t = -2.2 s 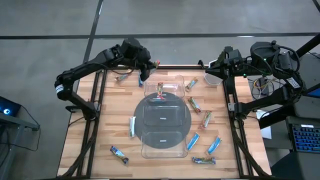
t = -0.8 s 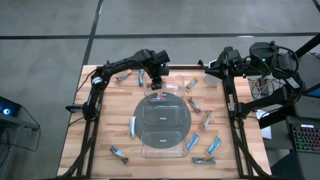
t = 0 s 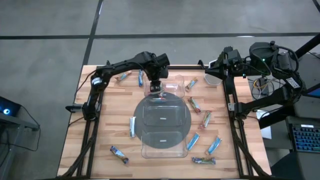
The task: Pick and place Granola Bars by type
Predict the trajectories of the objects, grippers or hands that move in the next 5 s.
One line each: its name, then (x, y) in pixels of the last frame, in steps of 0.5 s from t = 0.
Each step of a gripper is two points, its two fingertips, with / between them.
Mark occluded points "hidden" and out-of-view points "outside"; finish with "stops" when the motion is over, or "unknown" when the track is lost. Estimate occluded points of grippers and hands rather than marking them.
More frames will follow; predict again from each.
robot's left gripper: (157, 83)/(157, 85) (152, 74)/(152, 74) (127, 61)/(127, 61) (125, 66)/(125, 66) (121, 73)/(121, 73) (117, 73)/(117, 73) stops
robot's right gripper: (205, 72)/(205, 72) (205, 71)/(205, 71) (205, 72)/(205, 72) (200, 76)/(200, 76) (199, 86)/(199, 86) (202, 93)/(205, 90) (198, 103)/(203, 98) (201, 108)/(206, 103) (199, 110)/(203, 105) (197, 111)/(201, 106) (195, 111)/(199, 106)

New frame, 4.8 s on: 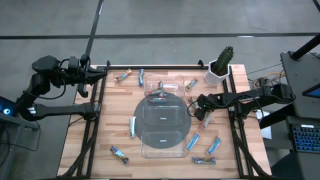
green and red granola bar: (194, 105) (194, 105) (193, 105) (194, 100) (192, 88) (181, 78) (170, 79) (171, 87) stops
robot's right gripper: (196, 111)/(199, 106) (195, 111)/(198, 107) (194, 110)/(195, 109) (196, 106)/(197, 105) (196, 92)/(197, 91) (184, 83)/(184, 82) (172, 83)/(172, 82) (171, 86)/(173, 82) (189, 89)/(190, 84) (204, 104)/(203, 99) (208, 109)/(206, 104)

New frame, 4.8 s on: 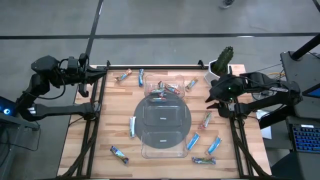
robot's right gripper: (207, 108)/(206, 103) (213, 113)/(211, 108) (213, 116)/(208, 110) (215, 118)/(208, 112) (212, 121)/(206, 115) (210, 120)/(204, 114) (211, 119)/(207, 115) (209, 119)/(207, 118) (208, 119)/(207, 118) (210, 122)/(207, 118) (212, 122)/(208, 117)

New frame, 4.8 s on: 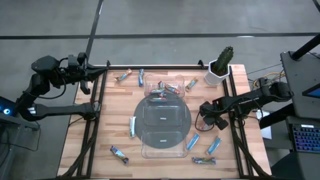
green and red granola bar: (207, 122) (206, 122) (205, 120) (199, 105) (185, 85) (177, 86) (172, 93) (171, 96) stops
robot's left gripper: (115, 69)/(115, 69) (115, 69)/(115, 69) (115, 69)/(115, 69) (115, 69)/(115, 69) (115, 69)/(115, 69) (115, 69)/(115, 69) (115, 69)/(115, 69) (116, 68)/(116, 68) (115, 67)/(115, 67) (123, 62)/(123, 62) (126, 56)/(126, 56)
robot's right gripper: (212, 122)/(208, 118) (211, 121)/(208, 118) (207, 120)/(206, 118) (200, 109)/(199, 108) (187, 86)/(187, 84) (174, 85)/(174, 83) (175, 89)/(176, 86) (175, 79)/(175, 75) (191, 70)/(191, 70) (205, 67)/(205, 67) (206, 66)/(206, 66)

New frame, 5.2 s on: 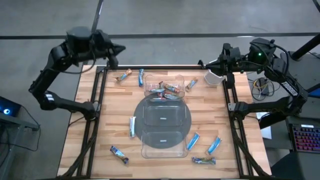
robot's left gripper: (125, 47)/(125, 47) (131, 41)/(131, 41) (134, 43)/(138, 44) (128, 48)/(134, 49) (134, 59)/(139, 60) (136, 67)/(142, 68) (137, 71)/(143, 71) (139, 70)/(144, 70) (138, 71)/(144, 71) (137, 75)/(142, 75) (138, 76)/(141, 76)
robot's right gripper: (206, 66)/(206, 66) (206, 66)/(206, 66) (206, 69)/(206, 69) (210, 69)/(210, 69) (210, 68)/(210, 68) (210, 68)/(210, 68) (213, 68)/(213, 68) (215, 68)/(215, 68) (218, 68)/(218, 68) stops

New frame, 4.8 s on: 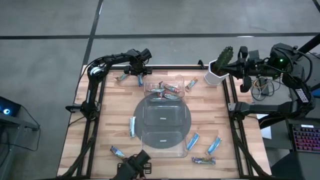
blue granola bar: (140, 78) (139, 78) (139, 76) (143, 75) (147, 74) (158, 89) (161, 94) (158, 96) (159, 101) (162, 105) (161, 105)
robot's left gripper: (137, 76)/(142, 76) (139, 76)/(140, 76) (138, 73)/(140, 73) (137, 61)/(139, 62) (150, 70)/(151, 71) (161, 90)/(161, 91) (164, 95)/(165, 97) (162, 100)/(162, 102) (162, 103)/(162, 104) (162, 106)/(163, 107) (162, 106)/(162, 109)

